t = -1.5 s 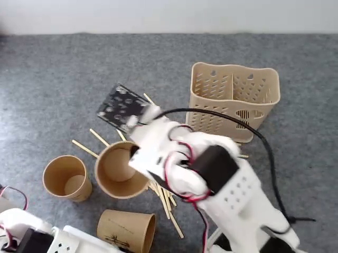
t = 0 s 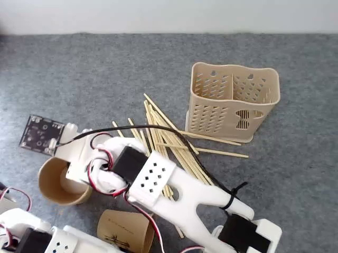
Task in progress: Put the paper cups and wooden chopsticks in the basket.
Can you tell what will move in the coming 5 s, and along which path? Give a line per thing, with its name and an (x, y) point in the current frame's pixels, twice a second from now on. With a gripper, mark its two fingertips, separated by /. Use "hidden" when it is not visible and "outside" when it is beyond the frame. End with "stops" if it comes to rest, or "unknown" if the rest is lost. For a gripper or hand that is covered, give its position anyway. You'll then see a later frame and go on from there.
brown paper cup: (127, 232) (127, 232) (127, 232) (128, 232) (136, 232) (145, 233) (148, 236) (150, 239) (151, 240) (151, 231) (152, 238)
left gripper: outside outside (3, 157)/(0, 160) (59, 150)/(47, 153) (112, 171)/(94, 163) (139, 191)/(125, 173) (157, 209)/(148, 188) (170, 224)/(164, 203) (174, 233)/(169, 215) (168, 198)/(155, 182) (170, 189)/(155, 171)
right gripper: (69, 167)/(74, 160) (103, 155)/(110, 147) (138, 144)/(147, 134) (201, 145)/(213, 137) (251, 170)/(262, 167) (260, 181)/(269, 179) (261, 183)/(270, 182) stops

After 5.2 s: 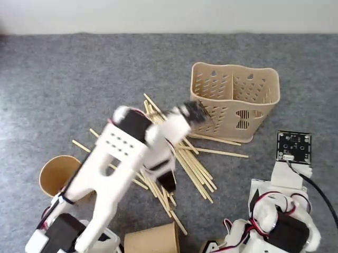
left gripper: (173, 192)/(158, 172) (174, 222)/(165, 201) (184, 243)/(173, 227) (182, 251)/(172, 237) (175, 239)/(169, 231) (173, 238)/(166, 230) (173, 245)/(164, 232) (171, 237)/(162, 227) (169, 230)/(161, 221) (170, 219)/(160, 211) (163, 178)/(148, 162)
right gripper: (261, 183)/(270, 182) (261, 183)/(270, 182) (261, 183)/(270, 182) (260, 184)/(270, 182) (260, 184)/(269, 182) (260, 184)/(269, 182) (260, 184)/(269, 182) (263, 178)/(272, 177) (265, 173)/(274, 173) stops

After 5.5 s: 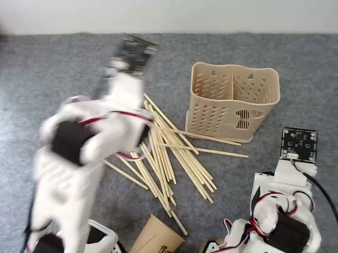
brown paper cup: (155, 242) (155, 242) (155, 242) (155, 242) (154, 242) (153, 243) (152, 243) (151, 243) (160, 222) (174, 197) (169, 202)
left gripper: (143, 138)/(97, 94) (31, 103)/(18, 105) (11, 136)/(0, 140) outside outside outside outside outside outside outside outside
right gripper: (265, 173)/(274, 173) (233, 174)/(242, 172) (204, 197)/(215, 190) (176, 217)/(189, 207) (164, 233)/(177, 221) (161, 232)/(171, 222) (158, 232)/(166, 223) (156, 231)/(161, 224) (162, 209)/(167, 203) (168, 182)/(174, 176) (160, 190)/(165, 183)

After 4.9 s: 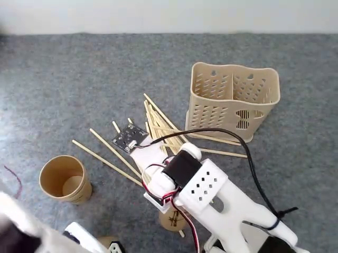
brown paper cup: (173, 208) (152, 178) (112, 133) (71, 158) (76, 168) (71, 173) (65, 177) stops
right gripper: (164, 192)/(169, 186) (143, 178)/(147, 171) (121, 141)/(123, 148) (69, 173)/(72, 180) (71, 177)/(74, 184) (72, 176)/(78, 169) (75, 172)/(84, 147) (77, 166)/(81, 146) (79, 160)/(79, 145) (79, 160)/(81, 148) (79, 170)/(89, 159)

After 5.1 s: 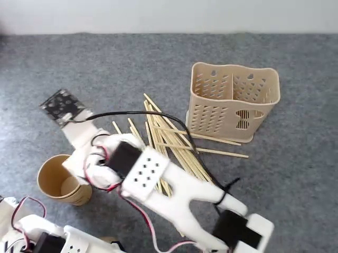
brown paper cup: (65, 181) (64, 181) (60, 180) (134, 120) (197, 83) (248, 70) (258, 77) (258, 85) (260, 78) (254, 78) (237, 77)
stack of brown paper cups: (67, 182) (66, 182) (61, 180) (133, 120) (196, 82) (246, 70) (257, 78) (256, 86) (259, 80) (253, 80) (238, 78)
brown paper cup: (63, 179) (63, 179) (60, 179) (134, 121) (197, 83) (249, 69) (258, 77) (259, 84) (262, 76) (255, 76) (236, 76)
right gripper: (79, 172)/(91, 161) (76, 177)/(83, 172) (71, 170)/(78, 164) (149, 111)/(159, 103) (214, 78)/(225, 70) (264, 73)/(275, 70) (273, 81)/(284, 79) (267, 88)/(278, 87) (266, 76)/(279, 75) (259, 74)/(274, 73) (249, 76)/(262, 74)

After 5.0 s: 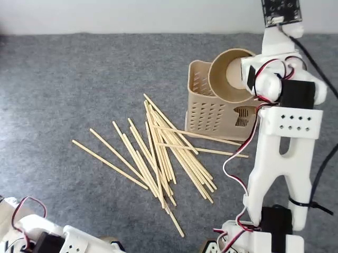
brown paper cup: (237, 77) (244, 82) (251, 87) (251, 87) (251, 86) (246, 80) (248, 80) (252, 84) stops
stack of brown paper cups: (238, 78) (244, 83) (250, 87) (251, 87) (250, 87) (246, 82) (247, 86) (251, 91) stops
brown paper cup: (236, 76) (244, 81) (251, 86) (252, 86) (251, 84) (246, 77) (248, 78) (252, 82) stops
right gripper: (249, 76)/(262, 74) (256, 82)/(269, 80) (264, 87)/(276, 86) (261, 87)/(277, 86) (256, 86)/(276, 83) (248, 89)/(273, 84) (253, 87)/(275, 83) (256, 85)/(276, 82) (253, 86)/(274, 83) (254, 80)/(272, 78) (255, 73)/(269, 72)

